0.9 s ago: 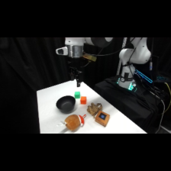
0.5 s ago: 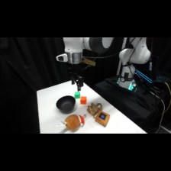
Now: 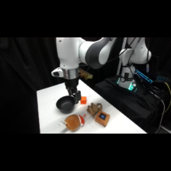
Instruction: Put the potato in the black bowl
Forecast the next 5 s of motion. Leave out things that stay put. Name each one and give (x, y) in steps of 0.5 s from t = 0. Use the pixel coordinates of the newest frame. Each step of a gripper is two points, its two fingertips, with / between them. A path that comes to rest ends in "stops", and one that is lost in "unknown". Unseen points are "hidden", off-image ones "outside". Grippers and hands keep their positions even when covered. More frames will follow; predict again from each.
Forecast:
brown plush potato with red hat: (74, 122) (74, 122) (73, 122) (71, 121) (70, 121) (67, 110) (65, 100) (63, 93) (67, 100) (68, 101) (68, 101)
black robot gripper: (77, 103)/(71, 96) (76, 119)/(70, 111) (74, 122)/(69, 114) (72, 124)/(69, 116) (71, 126)/(68, 118) (67, 115)/(65, 108) (64, 104)/(62, 98) (62, 97)/(61, 91) (66, 103)/(65, 98) (64, 101)/(62, 95) (62, 100)/(61, 94)

